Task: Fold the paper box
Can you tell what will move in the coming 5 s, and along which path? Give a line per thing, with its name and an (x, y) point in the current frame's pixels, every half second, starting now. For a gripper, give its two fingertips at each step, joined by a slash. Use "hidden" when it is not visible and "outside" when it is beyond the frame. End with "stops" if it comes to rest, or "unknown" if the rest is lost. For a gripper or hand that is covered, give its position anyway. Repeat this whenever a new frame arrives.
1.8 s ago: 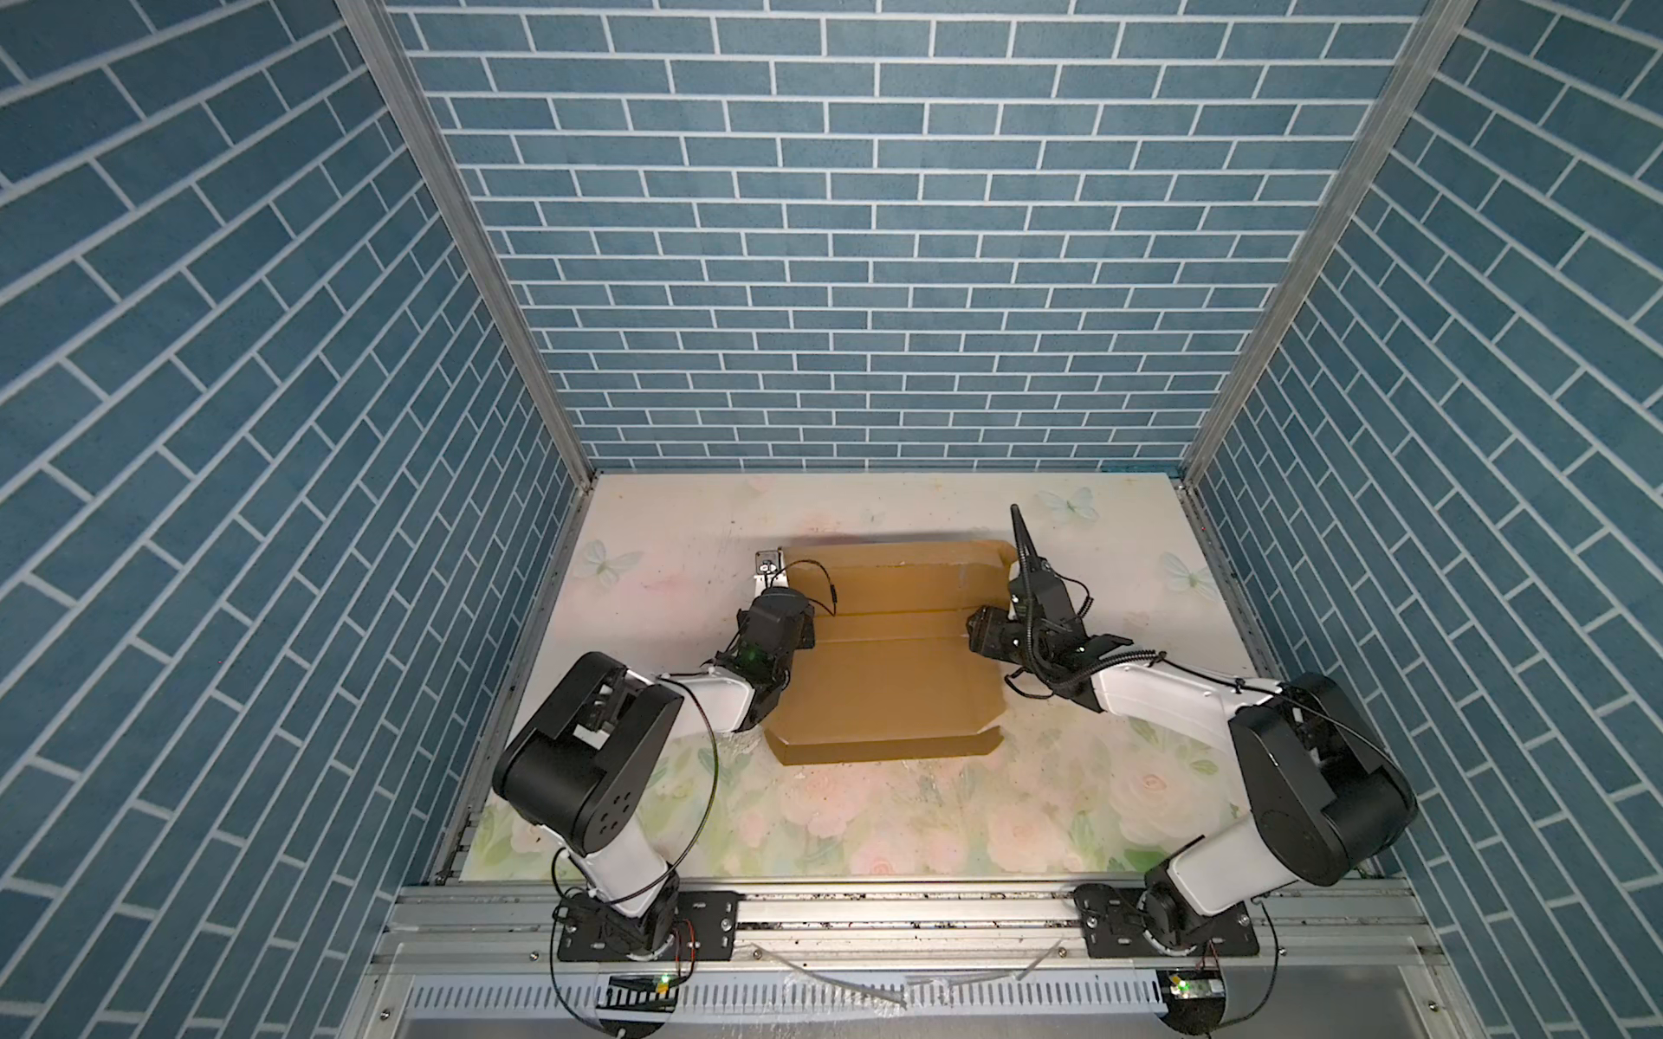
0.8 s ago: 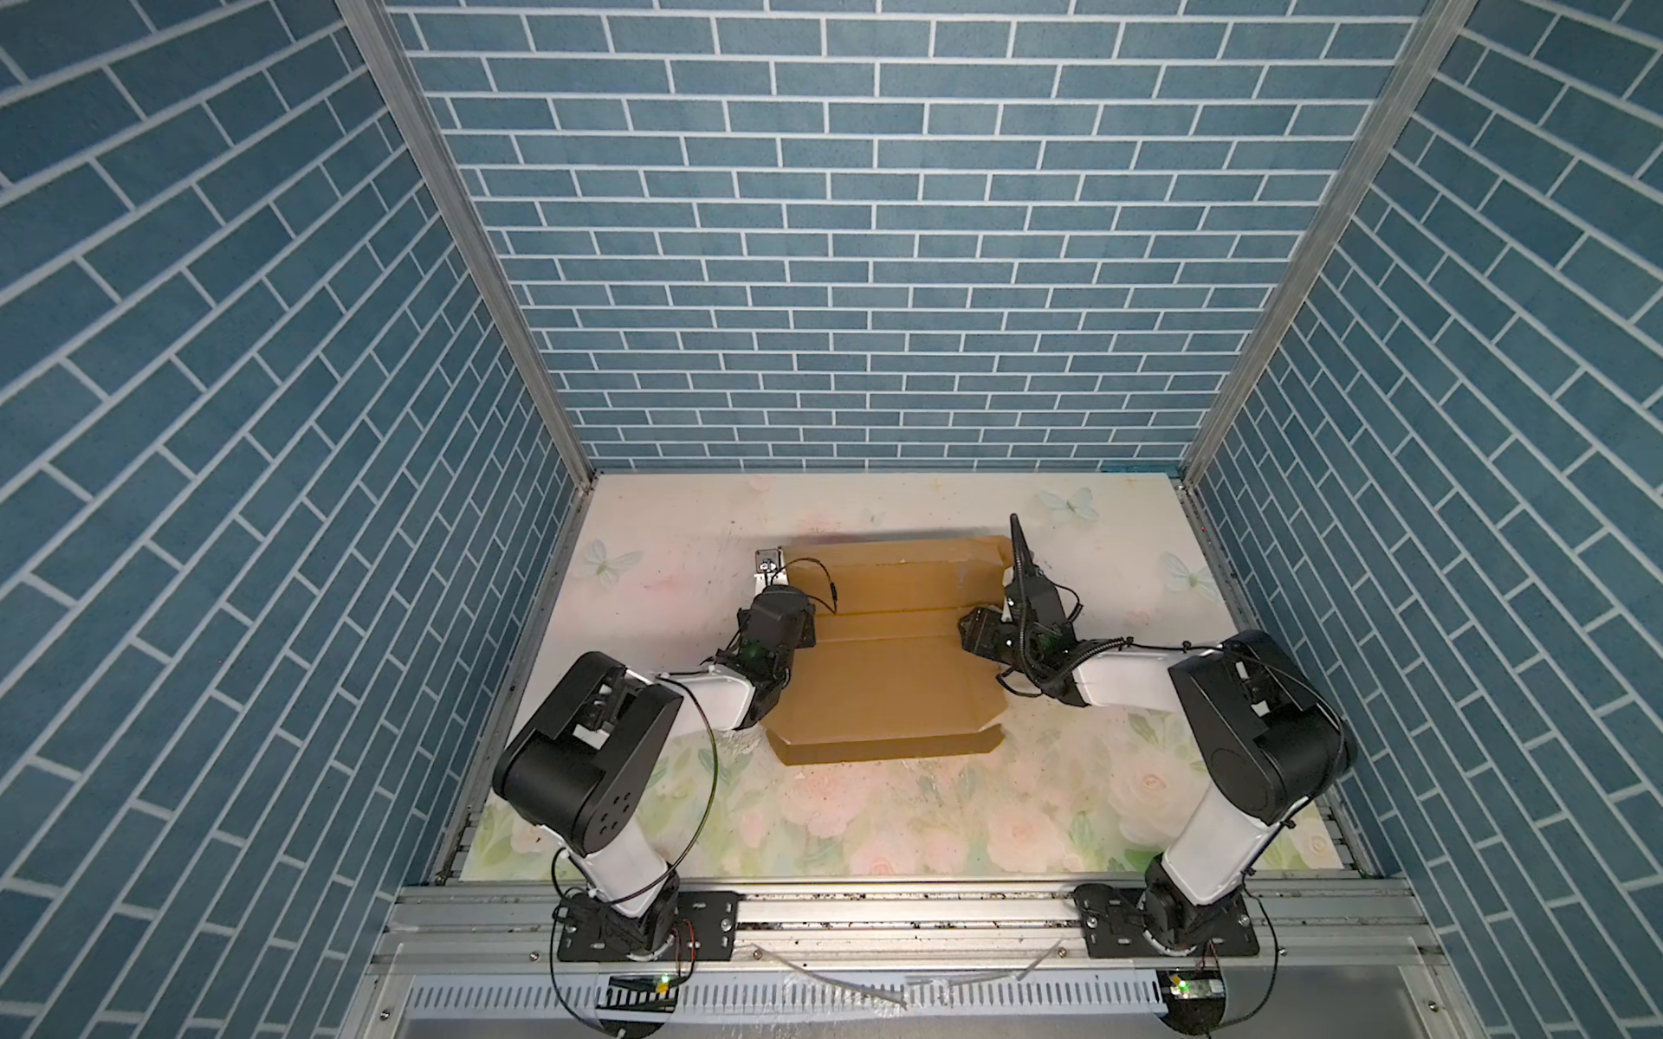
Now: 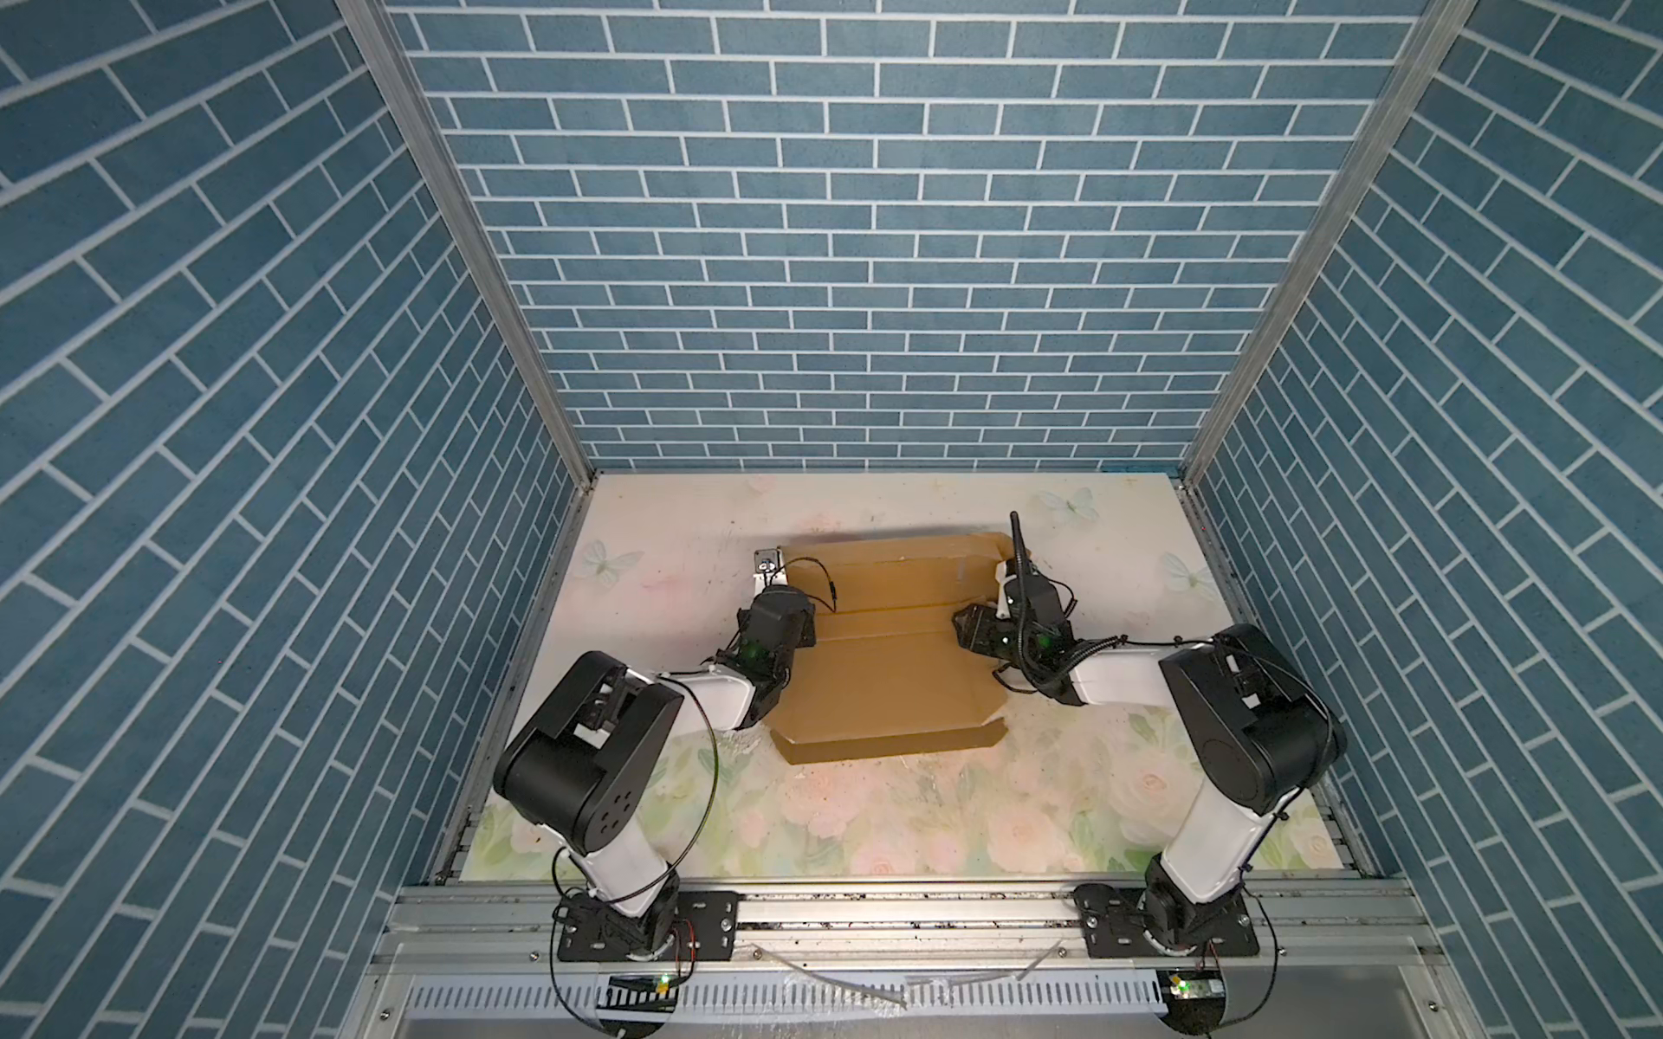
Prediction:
robot's right gripper: (954, 617)/(982, 624) (947, 618)/(976, 621) (943, 622)/(973, 620) (944, 617)/(975, 615) (937, 612)/(968, 609) (950, 618)/(982, 617) (960, 630)/(987, 631) (979, 667)/(982, 667) (974, 665)/(975, 665) (983, 660)/(993, 661) (1018, 581)/(1046, 582)

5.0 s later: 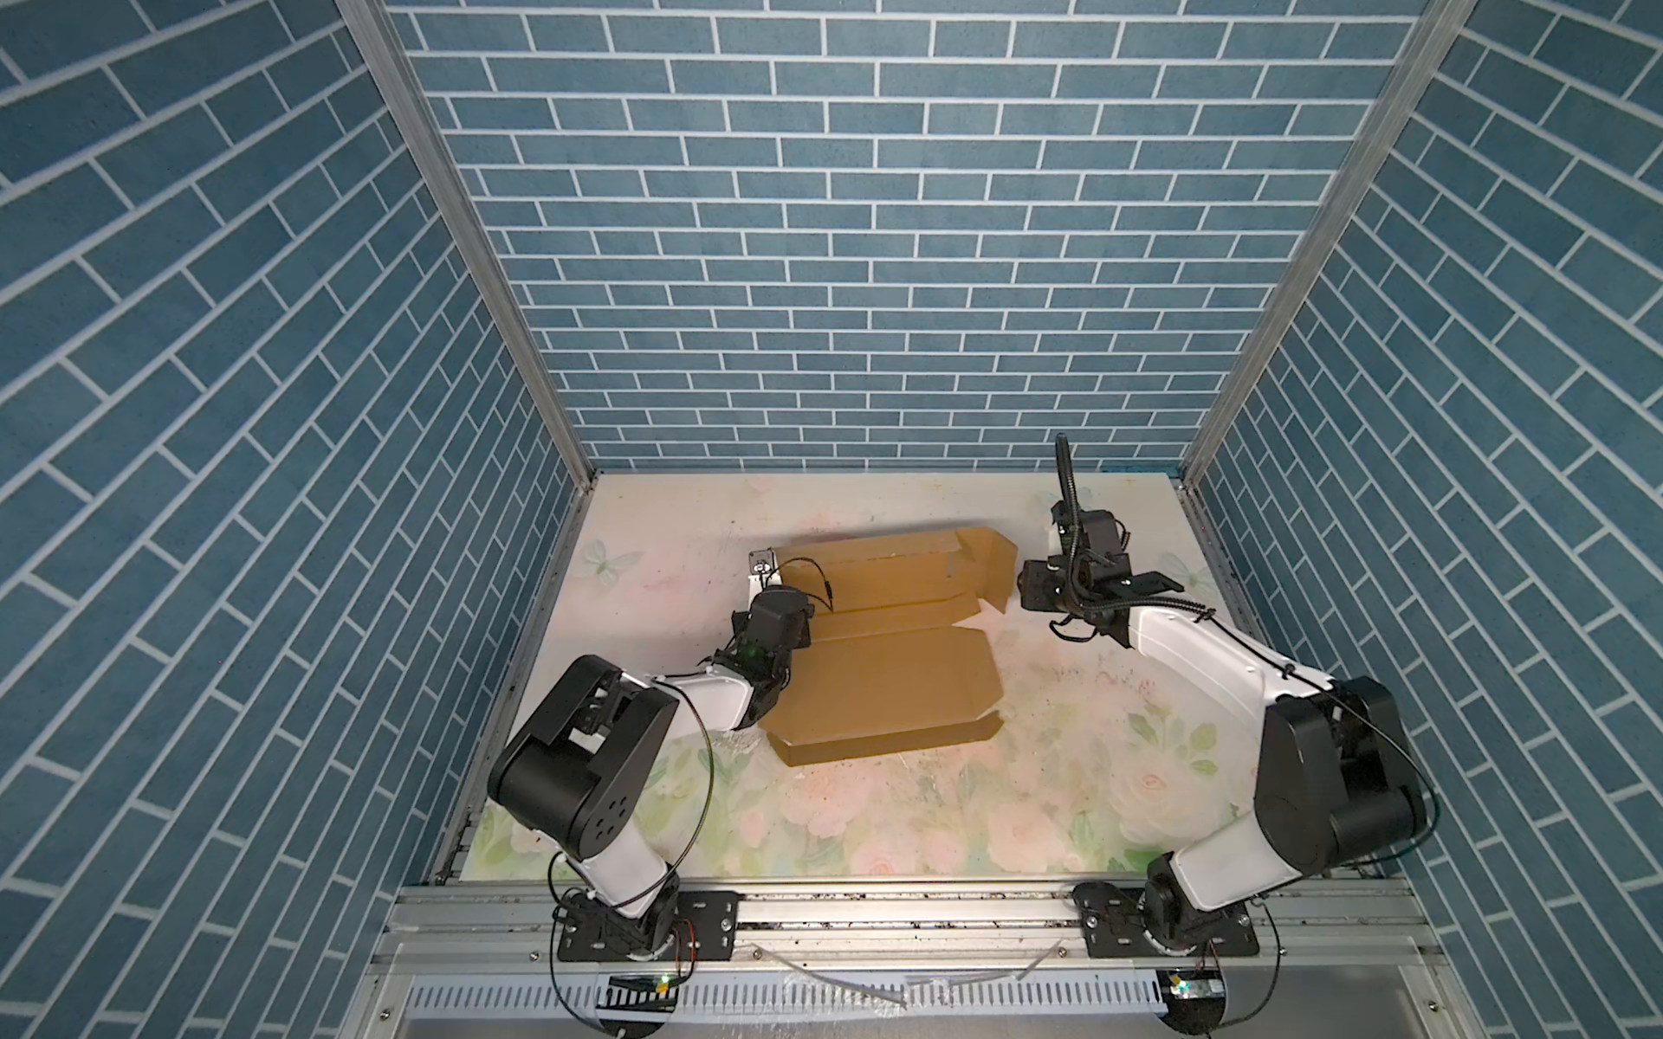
robot's right gripper: (1018, 581)/(1046, 582) (999, 583)/(1027, 582) (994, 581)/(1002, 580) (995, 579)/(997, 579) (978, 591)/(980, 591) (973, 602)/(975, 602) (976, 602)/(977, 601) (974, 613)/(984, 611) (970, 616)/(996, 610) (999, 598)/(1032, 591) (1006, 622)/(1036, 615)

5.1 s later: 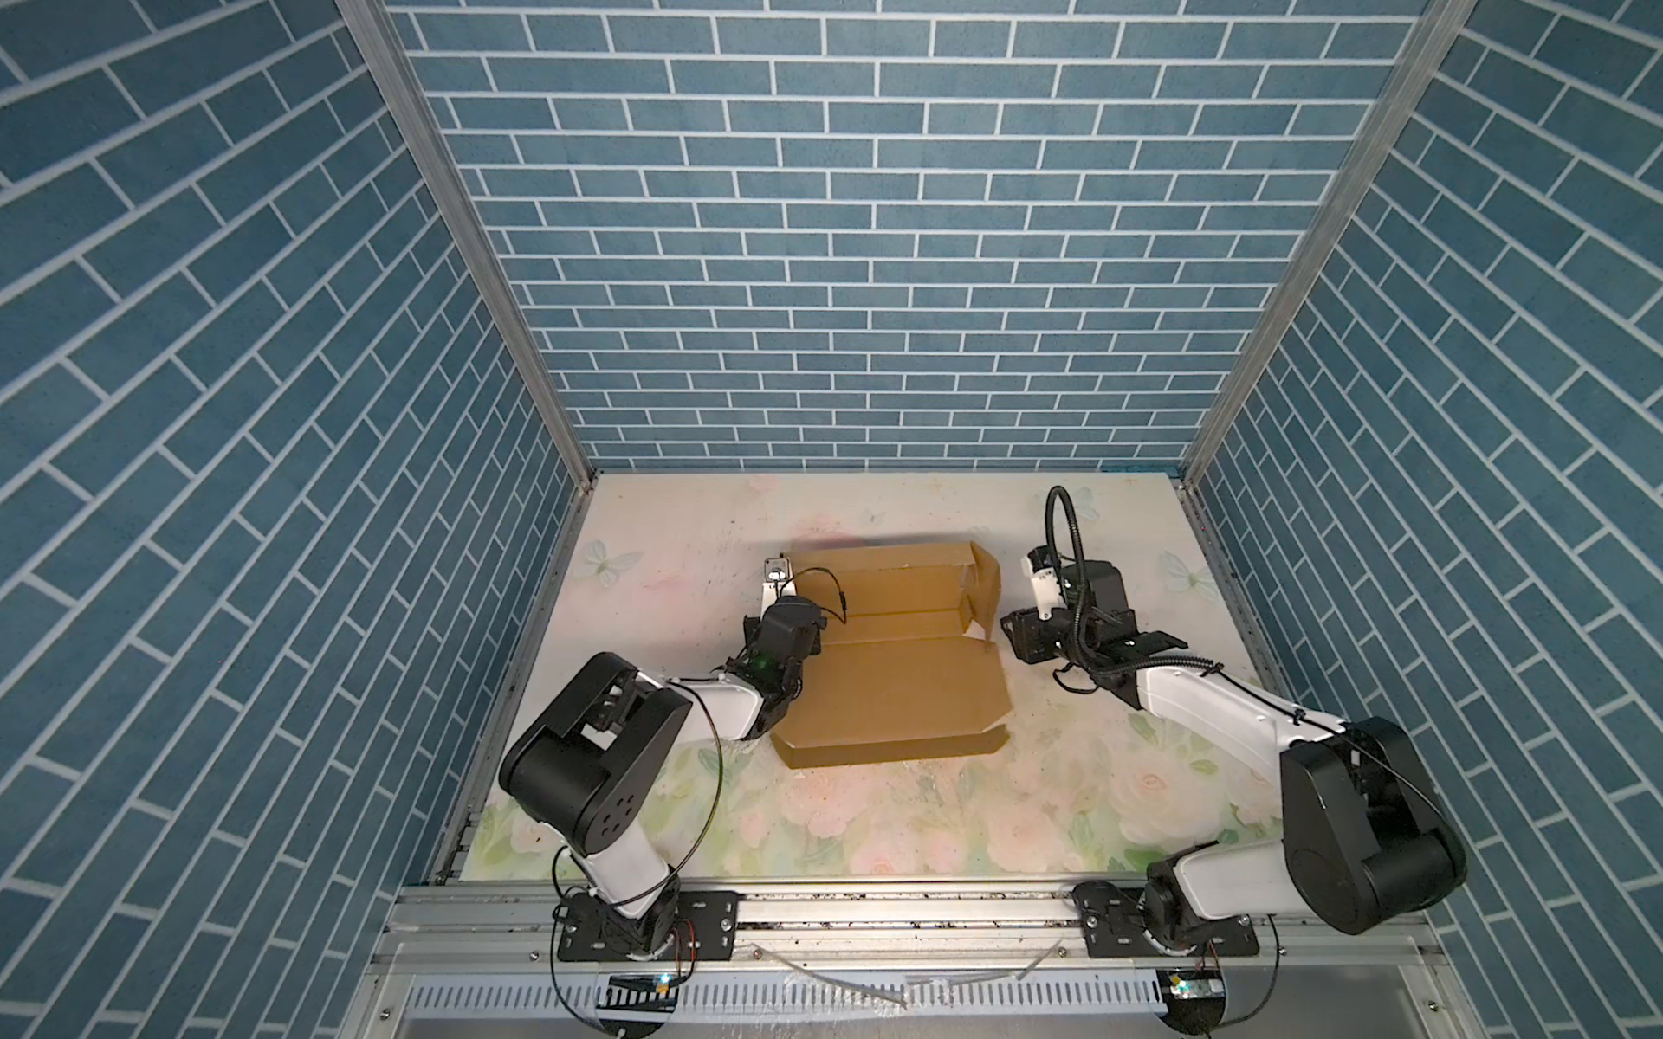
robot's right gripper: (1002, 623)/(1032, 616) (983, 612)/(1011, 601) (970, 598)/(996, 586) (965, 591)/(989, 582) (955, 588)/(977, 580) (966, 577)/(975, 575) stops

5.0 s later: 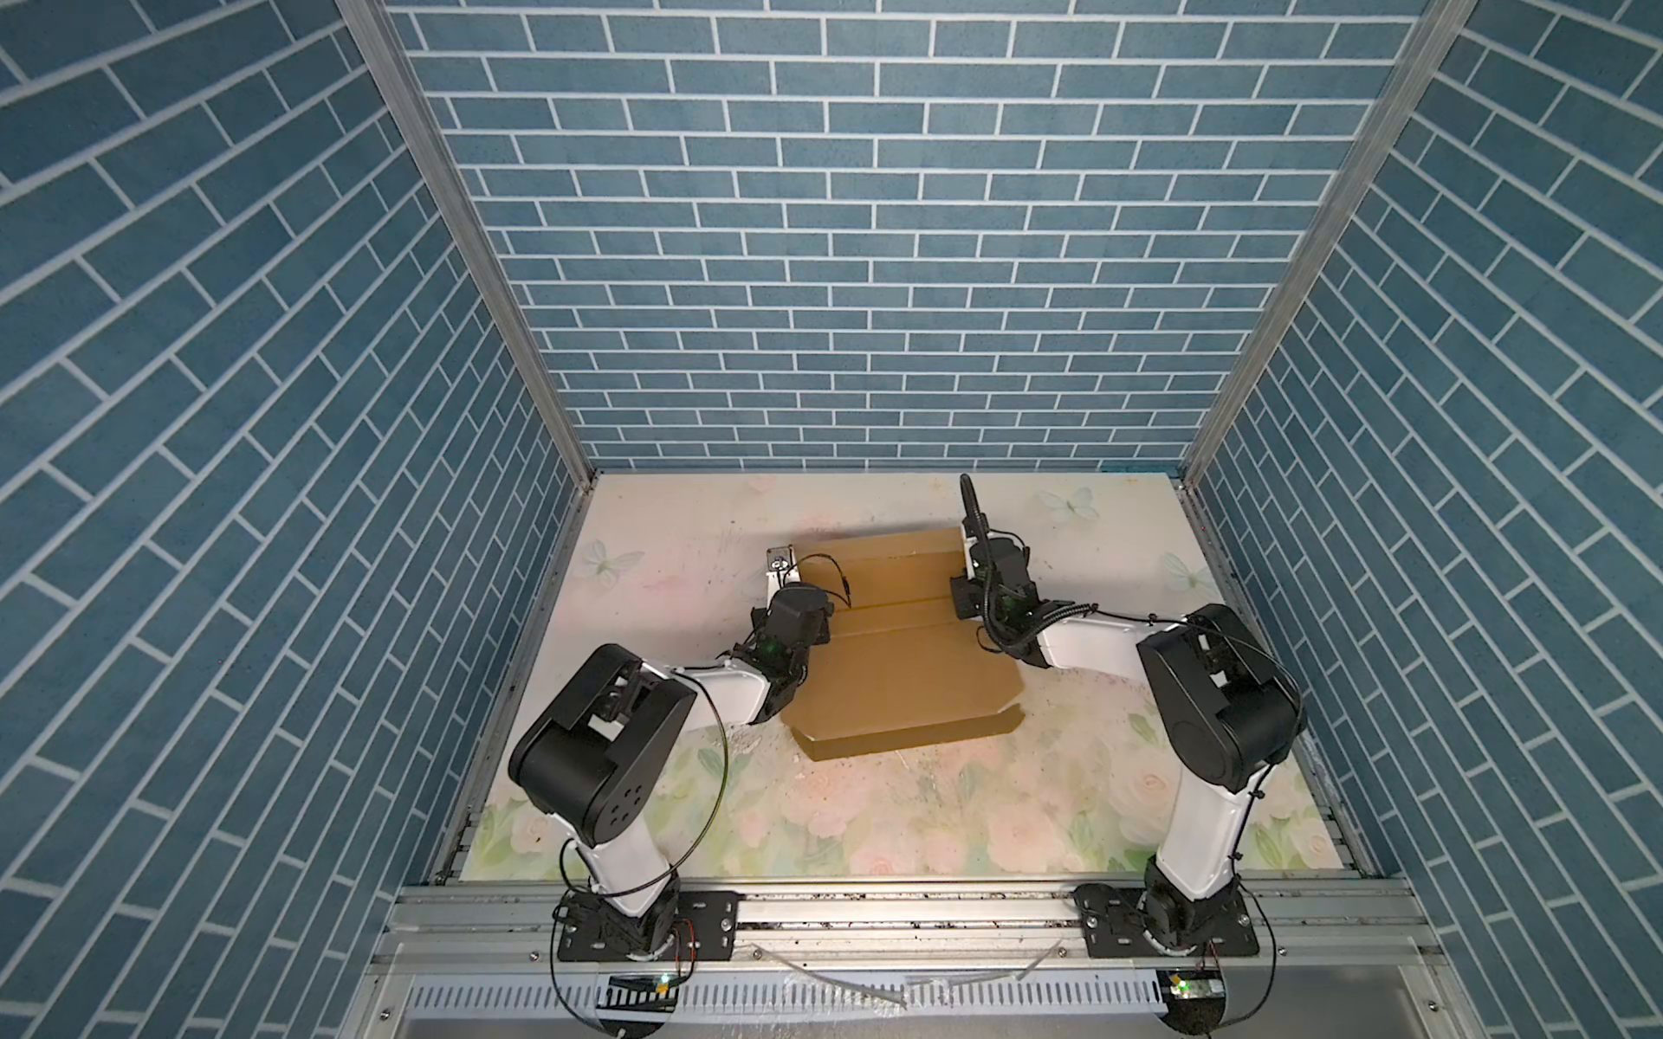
robot's left gripper: (796, 595)/(799, 595) (797, 595)/(799, 594) (797, 594)/(800, 594) (796, 595)/(799, 595) (791, 602)/(802, 601) (792, 608)/(801, 607) (798, 601)/(800, 601) (798, 598)/(799, 598) (812, 576)/(813, 576) (812, 611)/(813, 612) (789, 630)/(790, 631)
robot's right gripper: (967, 572)/(971, 571) (955, 577)/(977, 572) (964, 578)/(994, 571) (996, 585)/(1026, 580) (997, 590)/(1026, 586) (997, 591)/(1025, 587) (997, 591)/(1025, 587) (1000, 594)/(1028, 590) (1017, 565)/(1047, 562) (1033, 568)/(1062, 566) (1022, 570)/(1048, 570)

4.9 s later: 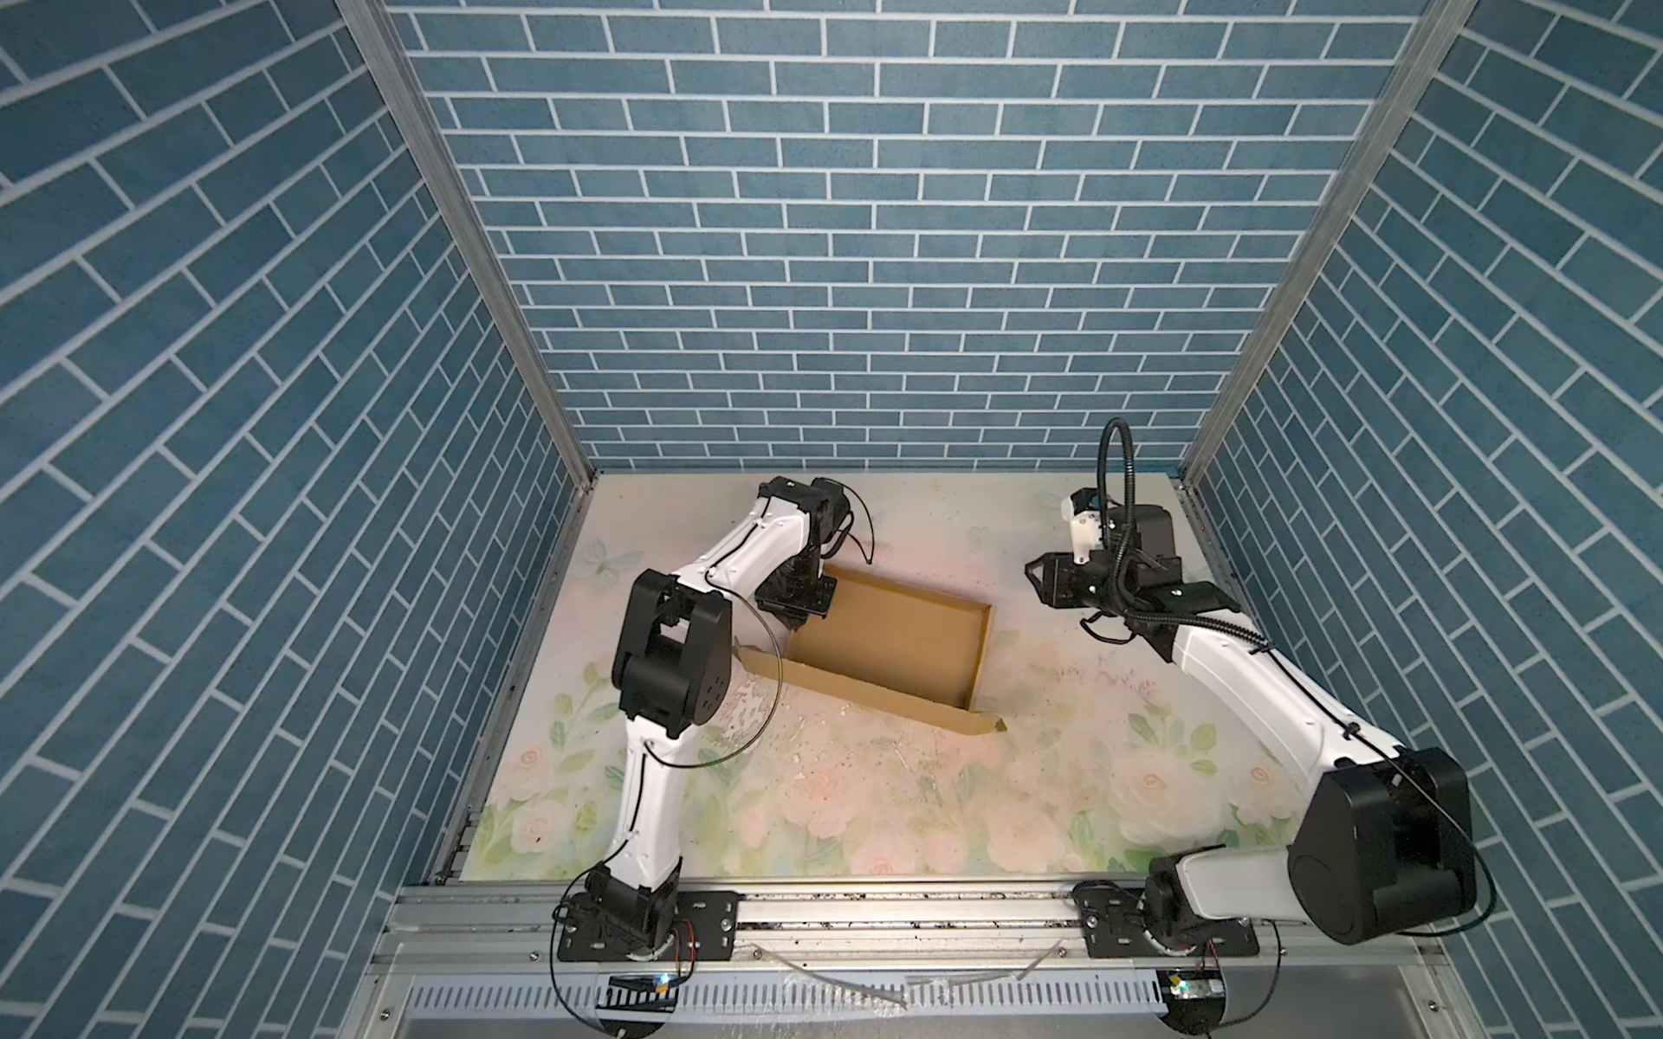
robot's left gripper: (793, 628)/(794, 628) (784, 634)/(789, 635) (794, 634)/(795, 634) (793, 633)/(795, 634) (787, 625)/(804, 631) (792, 564)/(817, 570) (729, 543)/(759, 545) (781, 717)/(801, 717) (826, 737)/(840, 736) (815, 713)/(828, 710) (813, 673)/(824, 670)
robot's right gripper: (1028, 569)/(1055, 568) (999, 576)/(1023, 576) (997, 575)/(1019, 575) (997, 573)/(1020, 574) (997, 573)/(1020, 573) (998, 574)/(1020, 574) (1007, 538)/(1029, 540) (994, 565)/(1012, 568) (976, 586)/(991, 587) (966, 621)/(979, 622) (957, 656)/(970, 656)

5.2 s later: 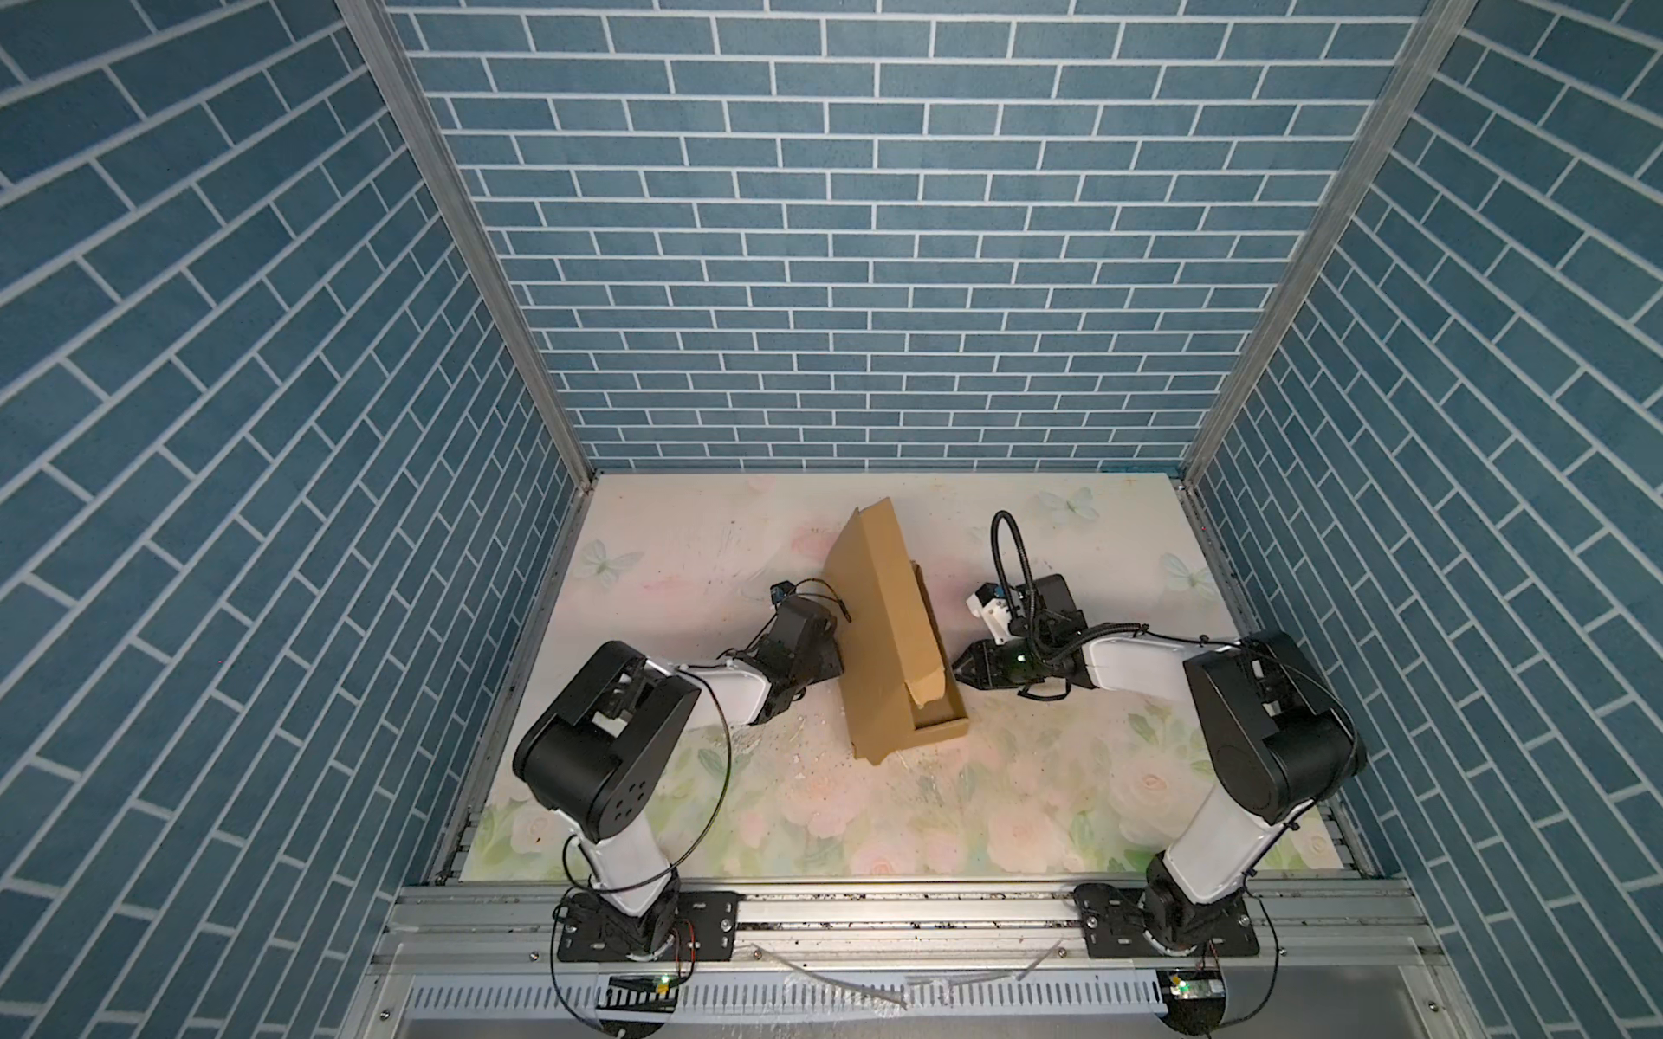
robot's left gripper: (819, 651)/(829, 648) (797, 609)/(811, 603) (785, 612)/(807, 607) (793, 659)/(828, 663) (805, 688)/(844, 704) (814, 689)/(840, 698) (813, 686)/(816, 687) (800, 659)/(801, 659) (809, 629)/(810, 630) (807, 615)/(807, 616) (801, 605)/(802, 606)
robot's right gripper: (949, 673)/(962, 673) (951, 703)/(967, 702) (949, 661)/(967, 658) (921, 611)/(939, 607) (890, 601)/(907, 596) (880, 600)/(898, 594) (883, 600)/(902, 594) (950, 600)/(975, 592) (981, 611)/(1008, 601) (990, 603)/(1015, 593) (1013, 557)/(1042, 550)

